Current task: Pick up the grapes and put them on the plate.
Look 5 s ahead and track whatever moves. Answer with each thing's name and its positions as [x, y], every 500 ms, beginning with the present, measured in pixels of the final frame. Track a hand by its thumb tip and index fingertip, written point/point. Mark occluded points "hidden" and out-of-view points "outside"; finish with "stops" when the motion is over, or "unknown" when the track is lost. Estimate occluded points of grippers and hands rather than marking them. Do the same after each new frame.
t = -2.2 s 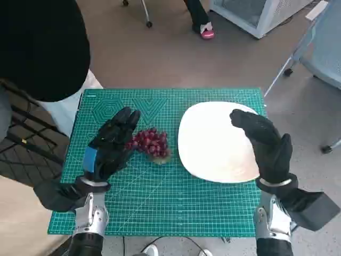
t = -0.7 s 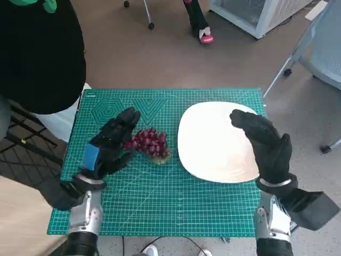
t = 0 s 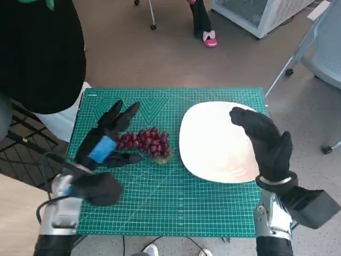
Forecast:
left black-gloved robot hand: [142, 158]/[139, 103] [147, 159]/[143, 109] [151, 160]/[147, 114] [155, 162]/[151, 119] [156, 158]/[155, 117] [158, 154]/[159, 115] [159, 151]/[162, 114] [159, 150]/[163, 114] [158, 148]/[163, 119] stops
right black-gloved robot hand: [287, 133]/[232, 111] [288, 132]/[233, 111] [289, 132]/[234, 110] [290, 132]/[234, 110] [291, 132]/[235, 110] [291, 132]/[235, 111] [292, 132]/[236, 111] [293, 132]/[236, 110] [294, 132]/[237, 109] stops

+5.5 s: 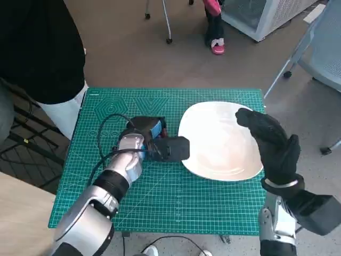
bunch of red grapes: [143, 142] [143, 143] [143, 143] [143, 142] [143, 137] [142, 134] [142, 134] [146, 132] [172, 125] [198, 118] [218, 120]
left black-gloved robot hand: [156, 146]/[163, 122] [156, 145]/[164, 123] [156, 145]/[164, 123] [155, 145]/[163, 122] [152, 144]/[162, 116] [150, 144]/[160, 111] [149, 144]/[160, 110] [154, 143]/[166, 108] [180, 136]/[194, 100] [207, 128]/[222, 93] [227, 129]/[242, 95]
right black-gloved robot hand: [295, 135]/[238, 113] [295, 134]/[238, 112] [295, 134]/[238, 111] [295, 133]/[238, 111] [295, 132]/[238, 110] [295, 130]/[237, 108] [293, 129]/[236, 107] [292, 129]/[236, 108] [298, 135]/[241, 113] [303, 141]/[247, 117] [314, 148]/[257, 120]

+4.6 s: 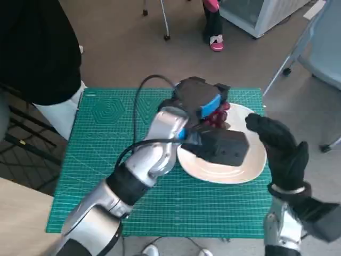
bunch of red grapes: [203, 116] [222, 121] [226, 123] [223, 123] hidden [226, 140] stops
left black-gloved robot hand: [212, 127]/[228, 91] [231, 130]/[246, 96] [236, 131]/[253, 98] [232, 132]/[248, 99] [229, 135]/[241, 105] [229, 137]/[240, 107] [226, 133]/[240, 102] [197, 130]/[207, 89] [155, 119]/[158, 93] [147, 126]/[143, 94] [140, 133]/[128, 96]
right black-gloved robot hand: [304, 142]/[248, 118] [317, 149]/[259, 121] [321, 153]/[265, 122] [321, 152]/[264, 121] [320, 152]/[264, 121] [319, 150]/[263, 120] [318, 147]/[262, 117] [316, 145]/[262, 115] [309, 135]/[254, 109] [304, 133]/[249, 108] [300, 130]/[245, 107]

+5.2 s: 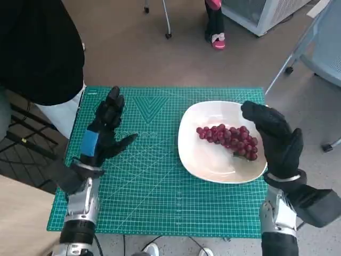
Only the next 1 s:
left black-gloved robot hand: [137, 135]/[122, 97] [142, 141]/[128, 101] [144, 145]/[132, 103]

